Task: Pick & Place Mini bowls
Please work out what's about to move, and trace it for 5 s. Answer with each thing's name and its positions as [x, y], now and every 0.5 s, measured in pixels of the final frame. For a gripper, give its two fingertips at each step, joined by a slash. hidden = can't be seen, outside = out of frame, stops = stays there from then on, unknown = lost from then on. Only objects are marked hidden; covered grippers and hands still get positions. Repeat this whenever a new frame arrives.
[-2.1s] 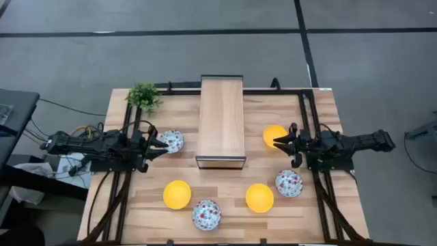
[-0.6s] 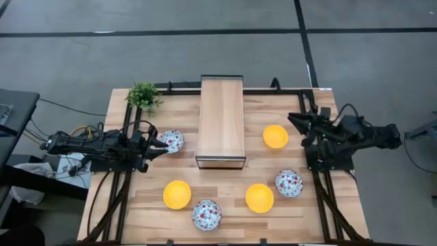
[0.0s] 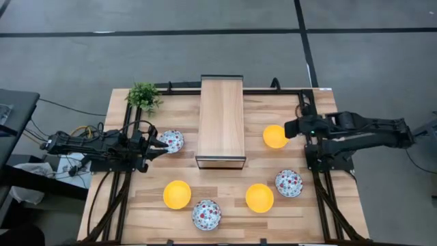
yellow mini bowl: [275, 136] [275, 136] [275, 136] [275, 136] [275, 136] [277, 134] [276, 126] [261, 101] [234, 93] [220, 89] [223, 90]
robot's right gripper: [287, 123]/[290, 123] [287, 126]/[290, 126] [285, 132]/[291, 131] [283, 133]/[288, 133] [283, 135]/[287, 134] [286, 135]/[286, 135] [286, 121]/[286, 121] [269, 92]/[269, 92] [238, 88]/[238, 88] [226, 85]/[226, 85] [232, 87]/[232, 87]

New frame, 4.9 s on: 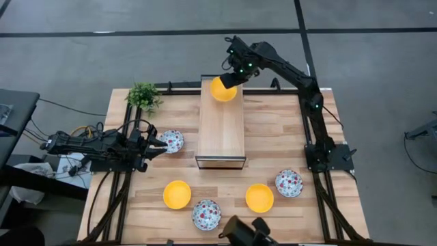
yellow mini bowl: [223, 89] [224, 92] [223, 95] stops
robot's left gripper: [168, 146]/[167, 150] [168, 146]/[167, 150] [168, 145]/[167, 150] [168, 145]/[167, 150] [168, 145]/[167, 150] [168, 145]/[167, 150] [168, 145]/[167, 150] [167, 145]/[166, 149] [167, 144]/[166, 148] [184, 153]/[183, 157] [181, 166]/[179, 170]
robot's right gripper: [232, 86]/[232, 86] [232, 88]/[232, 88] [231, 90]/[231, 90] [230, 94]/[230, 94] [230, 94]/[231, 93] [229, 91]/[232, 89] [234, 83]/[236, 81] [236, 98]/[237, 96] [257, 112]/[258, 110] [274, 122]/[275, 119] [285, 127]/[285, 124]

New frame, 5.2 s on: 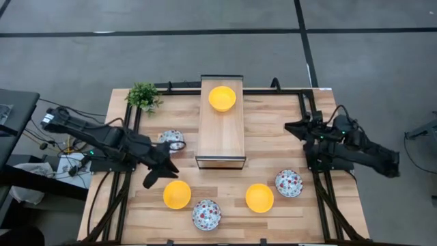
robot's left gripper: [179, 174]/[178, 177] [176, 184]/[174, 188] [176, 184]/[174, 188] [176, 185]/[175, 188] [177, 186]/[176, 189] [159, 216]/[157, 220] [162, 214]/[160, 218] [165, 206]/[163, 210] stops
robot's right gripper: [284, 127]/[284, 125] [283, 127]/[283, 125] [275, 135]/[275, 133] [274, 140]/[274, 137] stops

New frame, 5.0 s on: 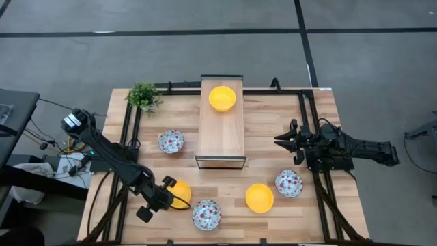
yellow mini bowl: [177, 195] [177, 195] [177, 195] [176, 189] [176, 184] [178, 167] [182, 132] [183, 109] [188, 97] [199, 78] [211, 73]
robot's left gripper: [168, 205]/[166, 209] [171, 204]/[168, 208] [171, 205]/[169, 209] [171, 206]/[170, 207] [170, 205]/[170, 205] [180, 180]/[180, 180] [188, 144]/[188, 144] [191, 121]/[191, 121] [195, 113]/[195, 113] [209, 93]/[209, 93] [219, 88]/[219, 88]

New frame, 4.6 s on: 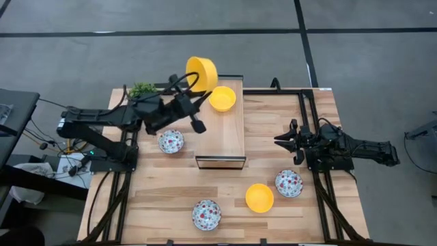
yellow mini bowl: [201, 74] [213, 72] [217, 66] [222, 67] [225, 78] [224, 87] [223, 92] [223, 93] [223, 95] stops
robot's left gripper: [212, 90]/[212, 90] [221, 90]/[221, 90] [222, 85]/[222, 85] [228, 83]/[228, 83] [227, 94]/[227, 94] [225, 104]/[225, 104] [222, 106]/[222, 106] [222, 106]/[222, 107] [223, 105]/[223, 108] [223, 103]/[222, 108] [226, 96]/[225, 102]

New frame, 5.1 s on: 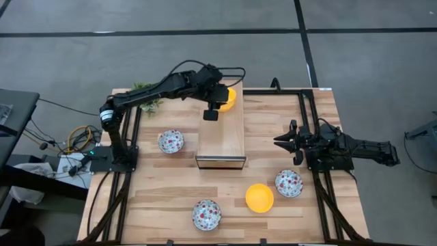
robot's left gripper: [227, 98]/[226, 104] [227, 96]/[227, 102] [223, 102]/[223, 108] [215, 85]/[216, 91] [192, 113]/[192, 118] [182, 145]/[181, 150] [184, 157]/[182, 161] [177, 158]/[175, 162] [173, 161]/[170, 165] stops
robot's right gripper: [274, 143]/[273, 140] [274, 143]/[273, 140] [274, 143]/[273, 140] [274, 143]/[273, 140] [274, 141]/[274, 139] [274, 141]/[274, 139] [278, 144]/[277, 142] [276, 148]/[275, 146] [264, 163]/[264, 160] [263, 186]/[264, 183] [267, 212]/[267, 209]

